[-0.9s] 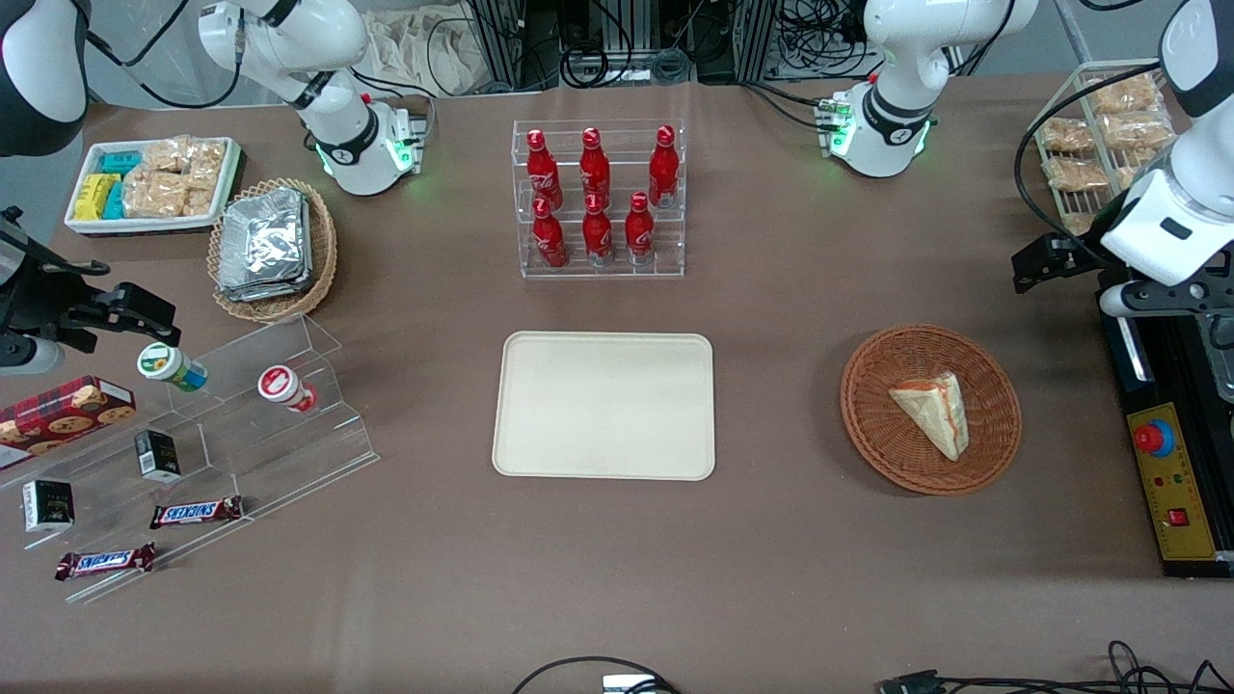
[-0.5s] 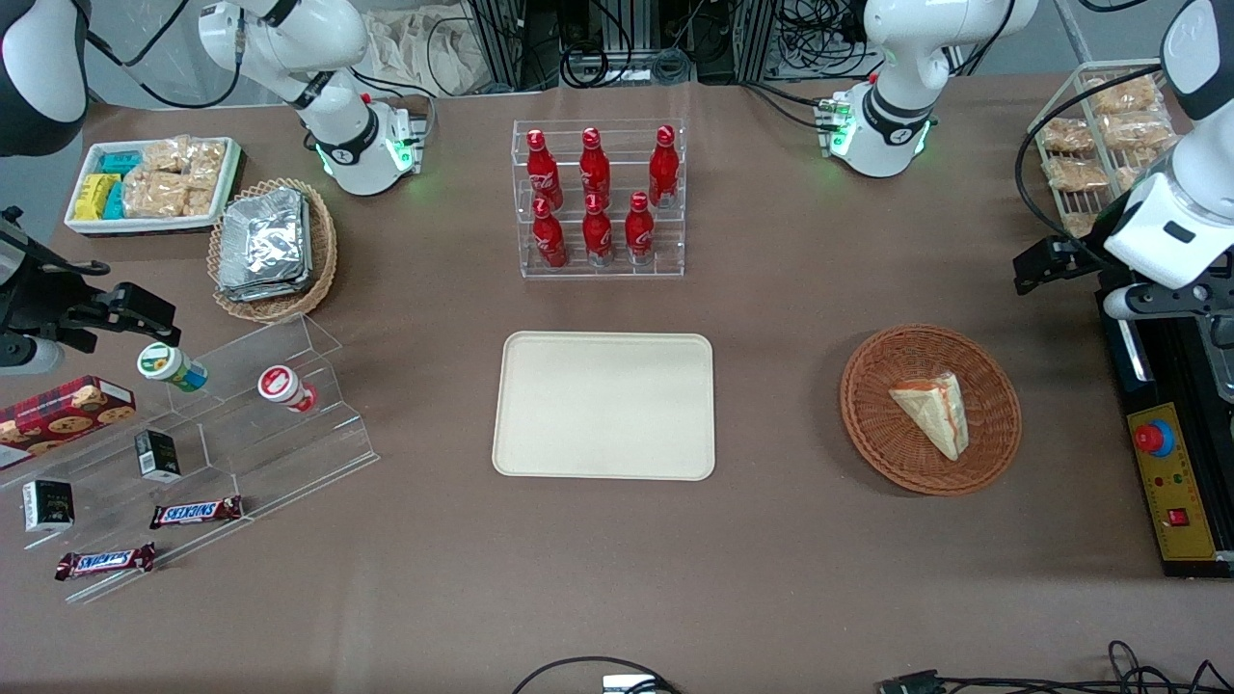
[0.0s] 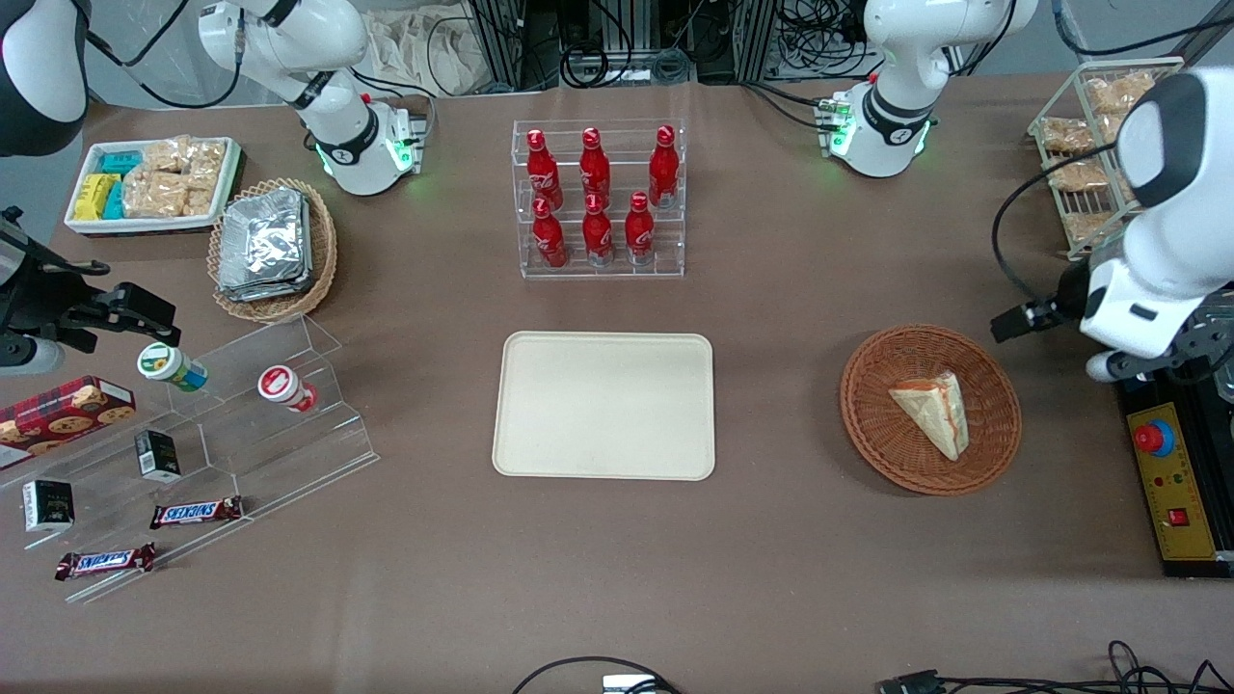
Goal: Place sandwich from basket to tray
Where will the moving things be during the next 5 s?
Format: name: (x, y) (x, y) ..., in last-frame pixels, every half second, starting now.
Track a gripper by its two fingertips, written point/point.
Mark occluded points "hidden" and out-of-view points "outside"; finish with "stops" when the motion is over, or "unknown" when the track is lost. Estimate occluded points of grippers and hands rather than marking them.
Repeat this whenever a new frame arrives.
triangular sandwich: (935, 411) (935, 411) (935, 411) (935, 411) (935, 411) (949, 415) (967, 409) (881, 401) (761, 420) (696, 419) (683, 417)
gripper: (1001, 333)/(1064, 313) (958, 385)/(1002, 352) (935, 402)/(973, 367) (920, 407)/(955, 372) (923, 401)/(942, 383) (939, 398)/(950, 387) (969, 389)/(980, 383) (886, 371)/(899, 368) (755, 391)/(767, 388) (686, 395)/(696, 393) (676, 394)/(698, 390)

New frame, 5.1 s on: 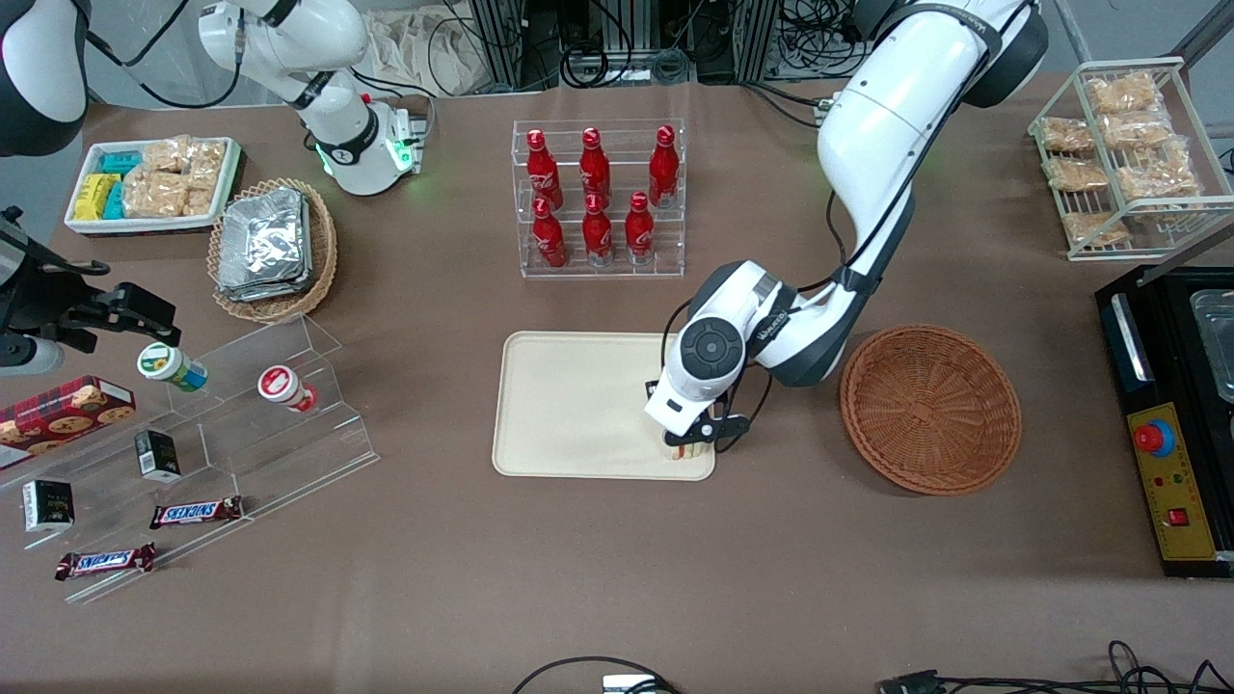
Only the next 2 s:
gripper: (675, 395)/(700, 390) (672, 389)/(725, 379) (738, 346)/(796, 339) (841, 306)/(906, 298) (976, 295)/(1048, 286)

